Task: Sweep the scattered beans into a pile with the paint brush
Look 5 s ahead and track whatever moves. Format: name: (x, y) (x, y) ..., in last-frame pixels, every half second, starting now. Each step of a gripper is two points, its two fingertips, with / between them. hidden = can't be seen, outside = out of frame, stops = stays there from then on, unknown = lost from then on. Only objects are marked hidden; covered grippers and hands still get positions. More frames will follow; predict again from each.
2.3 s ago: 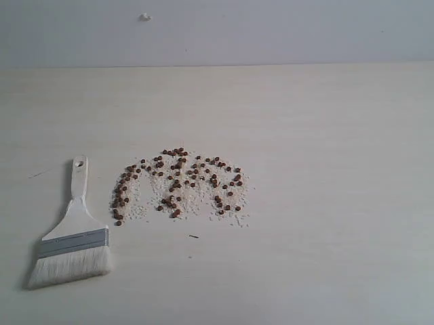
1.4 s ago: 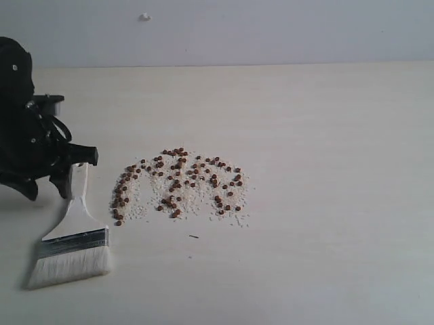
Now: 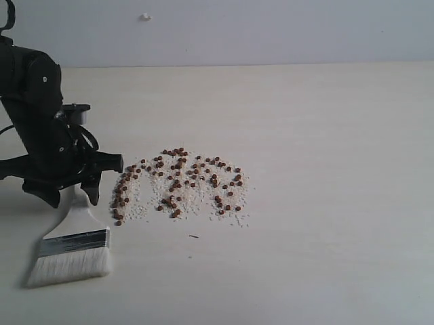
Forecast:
white paint brush: (73, 232) (73, 232) (68, 229) (64, 225) (59, 218) (53, 203) (39, 176) (47, 150) (87, 153) (127, 155) (140, 158)
robot's left gripper: (59, 203)/(98, 201) (57, 214)/(96, 212) (66, 211)/(92, 209) (54, 197)/(81, 197) (59, 200)/(85, 200) (49, 180)/(76, 180) (33, 156)/(62, 158) (34, 120)/(61, 124) (87, 111)/(108, 118) (125, 116)/(138, 130) (141, 129)/(146, 157)

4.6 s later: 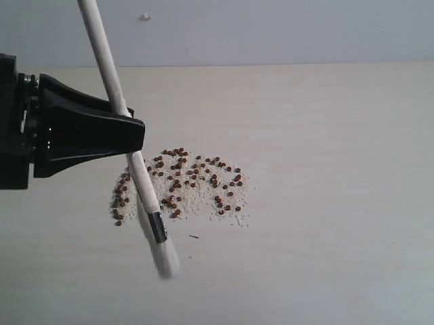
white paint brush: (135, 156) (141, 159) (168, 129) (166, 133) (166, 139) (169, 138) (171, 141) (194, 148) (197, 148) (200, 141) (202, 135)
robot's left gripper: (133, 121)/(143, 138) (143, 124)/(147, 152) (170, 98)/(177, 120) (169, 105)/(176, 128) (168, 114)/(176, 136) (176, 119)/(185, 138) (174, 125)/(184, 142) (199, 127)/(209, 146) (203, 127)/(214, 146) (205, 116)/(217, 134) (206, 113)/(218, 131)
robot's right gripper: outside outside (429, 135)/(429, 135) (321, 117)/(333, 108) (235, 90)/(256, 73) (211, 109)/(237, 85) (220, 89)/(246, 67) (242, 87)/(265, 73) (202, 92)/(232, 72) (196, 101)/(226, 80) (271, 57)/(329, 31)

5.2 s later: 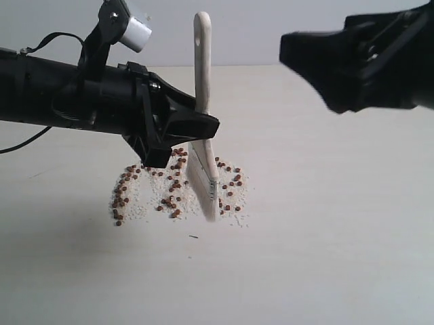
white paint brush: (203, 132) (203, 132) (205, 126) (205, 124) (204, 123) (204, 125) (207, 126) (220, 123) (270, 106) (325, 121) (328, 116)
robot's left gripper: (207, 112)/(218, 130) (208, 112)/(219, 130) (208, 107)/(220, 125) (209, 103)/(221, 120) (210, 104)/(222, 121) (208, 101)/(220, 117) (209, 102)/(219, 116) (210, 102)/(224, 120) (211, 108)/(221, 122) (172, 110)/(173, 110) (60, 100)/(60, 100)
robot's right gripper: (279, 45)/(338, 27) (213, 86)/(251, 74) (192, 70)/(233, 59) (180, 64)/(218, 52) (178, 68)/(213, 56) (187, 63)/(197, 59) (192, 65)/(199, 63) (202, 72)/(208, 70) (259, 26)/(267, 23) (328, 68)/(337, 66) (316, 65)/(324, 63)

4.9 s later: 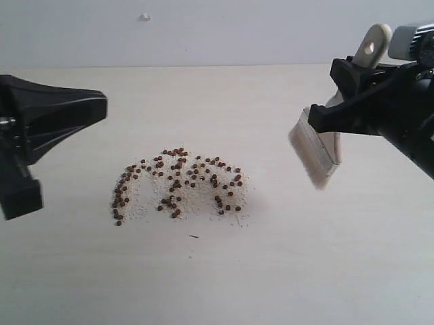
white paint brush: (332, 119) (315, 108) (321, 136) (327, 164) (288, 168) (247, 162) (245, 143) (242, 124) (261, 112) (250, 124) (233, 126)
brown beans and white grains: (177, 186) (177, 186) (177, 186) (177, 186) (176, 186) (175, 186) (173, 186) (171, 185) stops
robot's left gripper: (104, 103)/(104, 103) outside outside stops
robot's right gripper: (332, 65)/(340, 64) (314, 60)/(322, 59) (304, 98)/(311, 98) (336, 110)/(345, 111) (279, 111)/(286, 112) (239, 109)/(246, 109) (222, 99)/(230, 100) (227, 79)/(234, 79) (266, 51)/(274, 51) (249, 74)/(256, 74) (220, 75)/(226, 74)

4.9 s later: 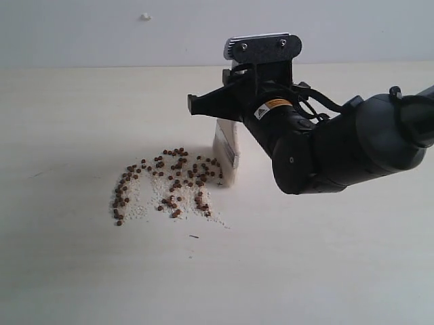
white paint brush: (229, 133) (248, 98) (253, 94) (250, 109) (247, 124) (234, 130) (219, 130) (218, 128) (225, 117) (253, 130) (265, 158)
robot's right gripper: (225, 75)/(232, 74) (226, 57)/(233, 56) (259, 42)/(266, 42) (255, 52)/(262, 50) (247, 77)/(253, 75) (225, 85)/(231, 84) (211, 80)/(217, 80) (209, 84)/(215, 83) (216, 69)/(223, 69) (278, 80)/(285, 80) (265, 93)/(273, 94)

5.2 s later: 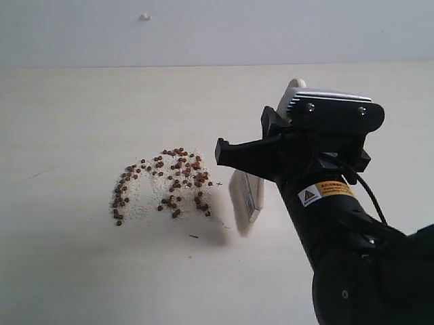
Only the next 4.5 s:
white paint brush: (262, 169) (256, 207) (218, 198) (227, 173) (235, 147) (253, 126) (231, 127) (229, 142) (209, 149) (195, 152)
brown beans and white grains: (165, 185) (165, 185) (163, 185) (163, 185) (163, 185) (163, 185) (163, 185) (162, 185) (159, 185) (154, 187)
robot's right gripper: (265, 114)/(273, 114) (262, 153)/(270, 154) (220, 142)/(229, 142) (213, 128)/(222, 129) (233, 97)/(241, 97) (248, 72)/(256, 72) (223, 75)/(231, 74) (220, 95)/(227, 94) (199, 100)/(206, 100) (191, 102)/(198, 102)

